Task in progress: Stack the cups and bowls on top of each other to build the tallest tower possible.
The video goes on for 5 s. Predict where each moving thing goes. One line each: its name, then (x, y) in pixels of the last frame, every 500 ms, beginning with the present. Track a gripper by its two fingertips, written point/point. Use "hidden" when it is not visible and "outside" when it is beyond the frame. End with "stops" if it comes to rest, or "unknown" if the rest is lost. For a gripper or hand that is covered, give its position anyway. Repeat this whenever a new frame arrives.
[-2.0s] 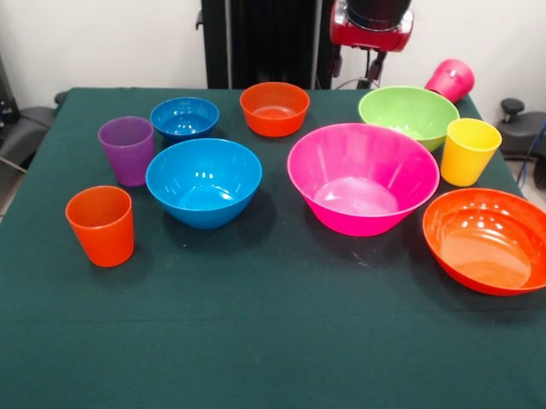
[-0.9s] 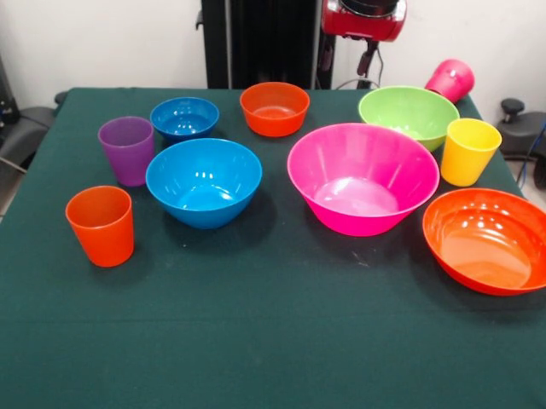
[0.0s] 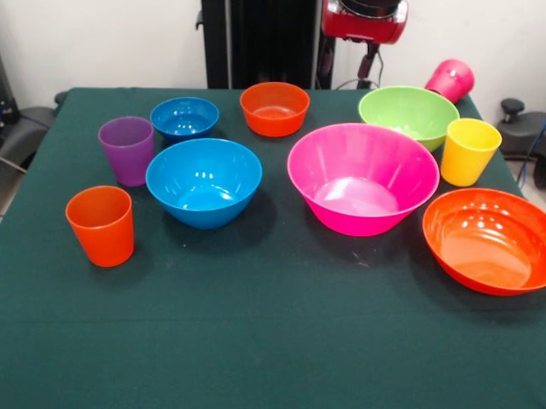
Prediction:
gripper: (361, 79)/(333, 75) (361, 90)/(332, 86) (361, 104)/(331, 100) (358, 112)/(328, 108) (354, 114)/(323, 109) (349, 114)/(318, 110) (352, 111)/(321, 107) (352, 124)/(321, 120) (350, 137)/(320, 133) (349, 138)/(318, 134) (345, 141)/(315, 138)

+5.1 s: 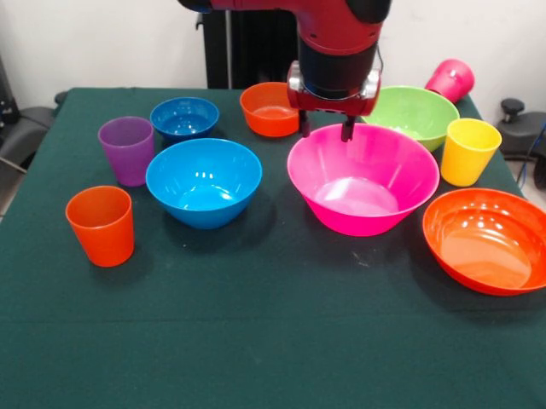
gripper: (344, 142)/(313, 138) (339, 143)/(308, 140) (348, 146)/(317, 143) (352, 150)/(321, 148) (345, 151)/(315, 148) (345, 150)/(315, 148) (343, 140)/(312, 137) (342, 134)/(311, 131) (342, 135)/(310, 132) (336, 136)/(305, 133) (332, 137)/(301, 134)

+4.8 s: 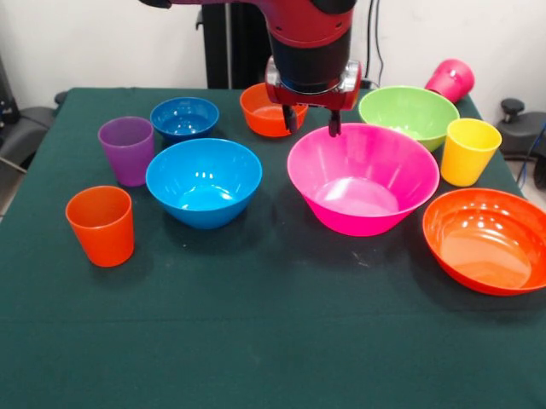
gripper: (332, 137)/(301, 133) (334, 137)/(303, 134) (338, 138)/(306, 136) (338, 144)/(308, 142) (342, 149)/(313, 147) (340, 151)/(310, 149) (339, 151)/(310, 149) (337, 148)/(308, 146) (337, 143)/(308, 141) (342, 143)/(313, 141) (347, 143)/(318, 142)

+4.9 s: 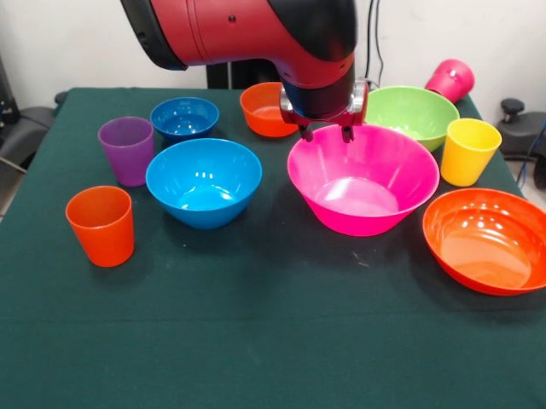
gripper: (346, 143)/(317, 142) (349, 142)/(319, 142) (347, 142)/(318, 141) (341, 142)/(312, 141) (340, 142)/(310, 141) (340, 136)/(310, 135) (332, 137)/(302, 135) (326, 137)/(296, 136) (329, 137)/(299, 137) (316, 141)/(287, 140) (306, 143)/(277, 141)

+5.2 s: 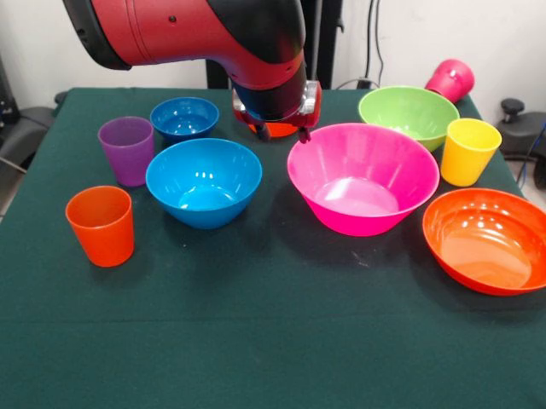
gripper: (301, 143)/(272, 142) (299, 144)/(270, 142) (300, 144)/(271, 143) (299, 144)/(270, 143) (301, 144)/(272, 144) (302, 144)/(273, 143) (304, 151)/(274, 150) (306, 157)/(276, 156) (309, 158)/(280, 158) (314, 164)/(285, 164) (316, 169)/(286, 168)

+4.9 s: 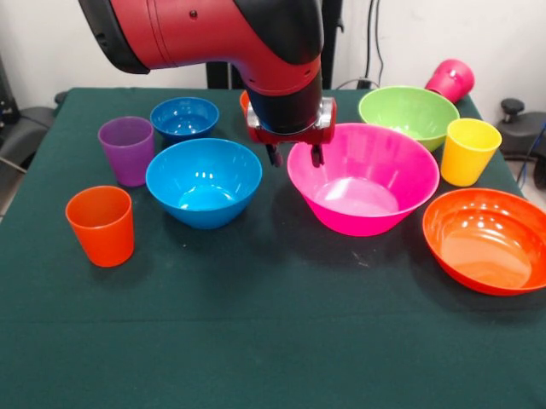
gripper: (316, 168)/(286, 168) (317, 171)/(287, 171) (317, 171)/(287, 171) (321, 174)/(292, 174) (323, 174)/(294, 174) stops

